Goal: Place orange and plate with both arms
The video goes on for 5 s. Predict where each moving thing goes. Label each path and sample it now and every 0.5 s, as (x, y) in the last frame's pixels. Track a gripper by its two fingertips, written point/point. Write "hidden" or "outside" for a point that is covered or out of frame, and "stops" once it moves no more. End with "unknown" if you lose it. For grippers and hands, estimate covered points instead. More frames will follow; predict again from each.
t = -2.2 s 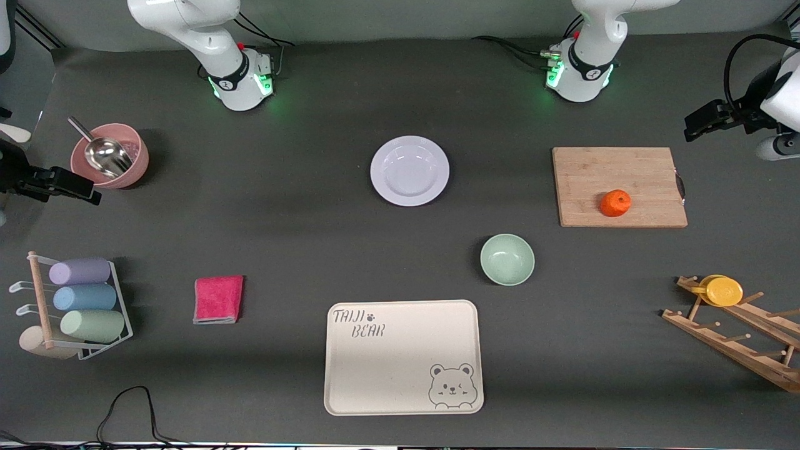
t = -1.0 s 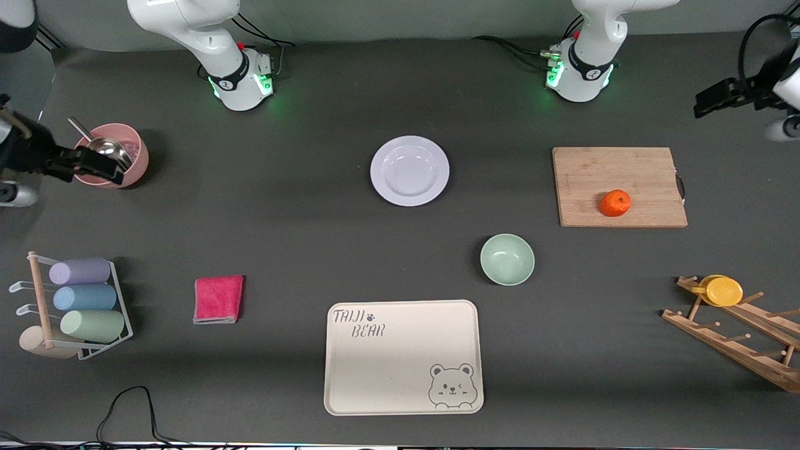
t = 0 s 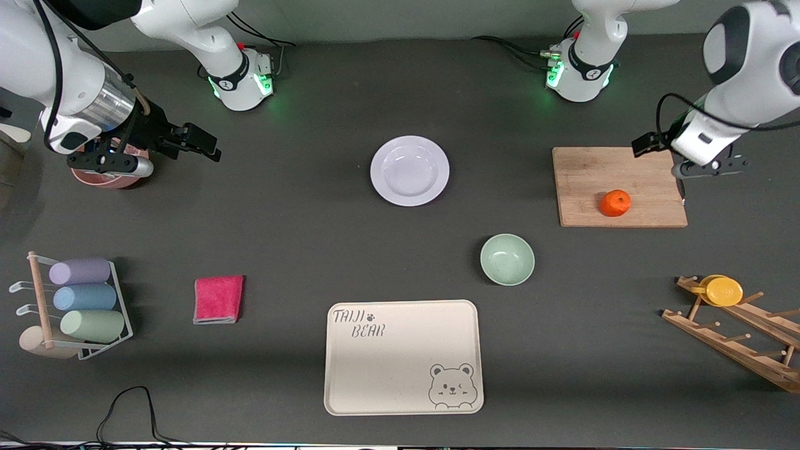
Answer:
orange: (615, 202) (615, 202) (615, 202) (615, 202) (621, 199) (638, 174) (655, 128) (567, 132) (457, 146) (416, 148) (411, 156)
robot's left gripper: (637, 154)/(677, 149) (616, 187)/(651, 183) (604, 202)/(636, 198) (605, 203)/(631, 200) (607, 203)/(631, 200) (641, 170)/(669, 167) (660, 116)/(695, 111) (514, 148)/(543, 140) (438, 151)/(463, 142) (405, 146)/(427, 138) (405, 159)/(426, 151)
robot's right gripper: (179, 155)/(219, 158) (236, 167)/(264, 162) (282, 174)/(299, 162) (306, 191)/(316, 179) (318, 189)/(325, 177) (319, 186)/(325, 174) stops

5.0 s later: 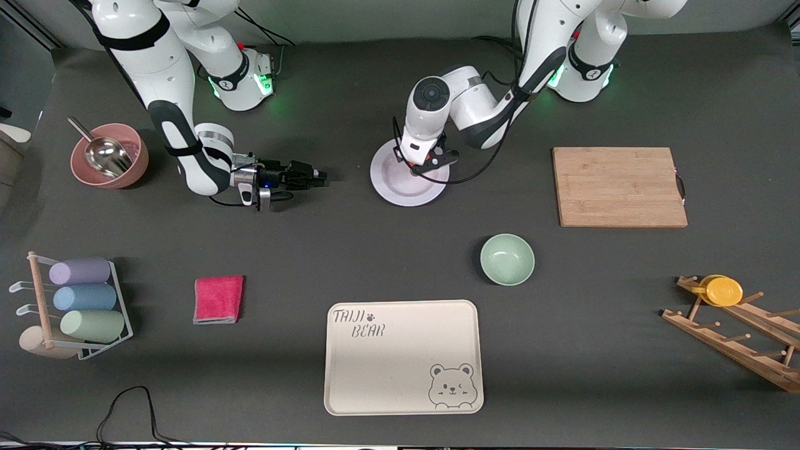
orange: (411, 156) (406, 154) (406, 162) (405, 167) (405, 167) (405, 167) (405, 167) (405, 167) (405, 167) (408, 169) (409, 173)
robot's left gripper: (405, 159)/(425, 151) (397, 156)/(417, 147) (395, 167)/(416, 158) (392, 170)/(420, 158) (403, 180)/(432, 166) (508, 204)/(547, 193) (606, 198)/(649, 188) (655, 177)/(703, 166) (667, 172)/(717, 162) (664, 172)/(714, 162) (660, 166)/(711, 156)
robot's right gripper: (324, 182)/(327, 176) (325, 182)/(327, 175) (325, 182)/(327, 175) (325, 182)/(327, 175) (329, 184)/(332, 178) (347, 185)/(350, 180) (366, 188)/(368, 182) (381, 185)/(383, 179) (384, 184)/(386, 180) (384, 183)/(385, 183) (384, 188)/(384, 187)

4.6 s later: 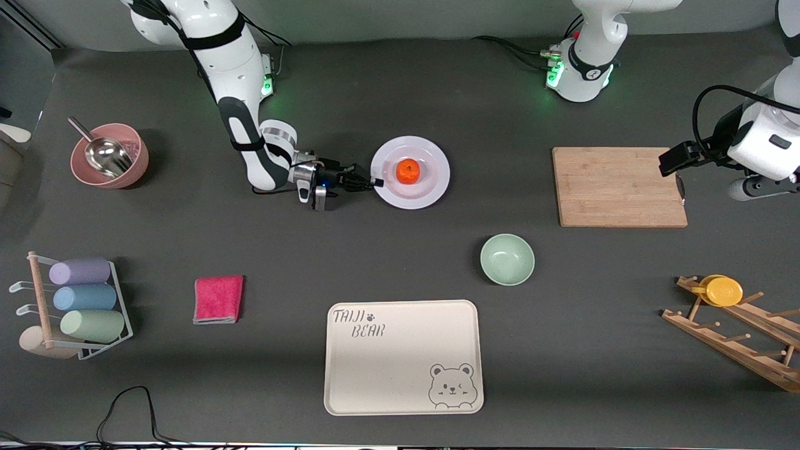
orange: (408, 171) (410, 173) (404, 170) (390, 202) (391, 265) (391, 319) (391, 336) stops
pale lavender plate: (410, 172) (413, 175) (408, 173) (393, 204) (393, 268) (394, 322) (394, 338) stops
robot's right gripper: (384, 185)/(384, 184) (385, 188)/(385, 187) (376, 187)/(377, 186) (361, 221)/(362, 220) (359, 290)/(359, 290) (357, 342)/(358, 342) (359, 352)/(359, 352) (361, 347)/(361, 347) (362, 350)/(363, 350) (360, 352)/(364, 348) (343, 351)/(350, 348)

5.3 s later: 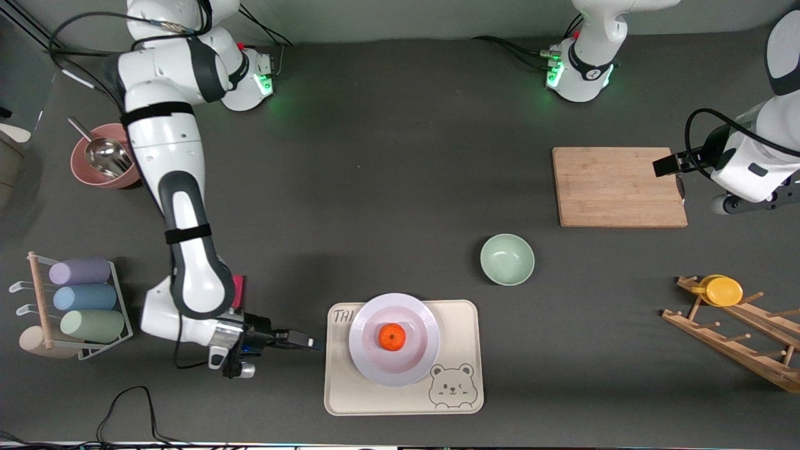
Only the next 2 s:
robot's left gripper: (658, 171)/(707, 161) (658, 171)/(707, 160) (679, 142)/(732, 133) (690, 141)/(745, 133) (698, 148)/(754, 139)
robot's right gripper: (312, 347)/(321, 346) (235, 313)/(260, 303) (130, 265)/(171, 256) (60, 220)/(108, 215) (52, 212)/(100, 210)

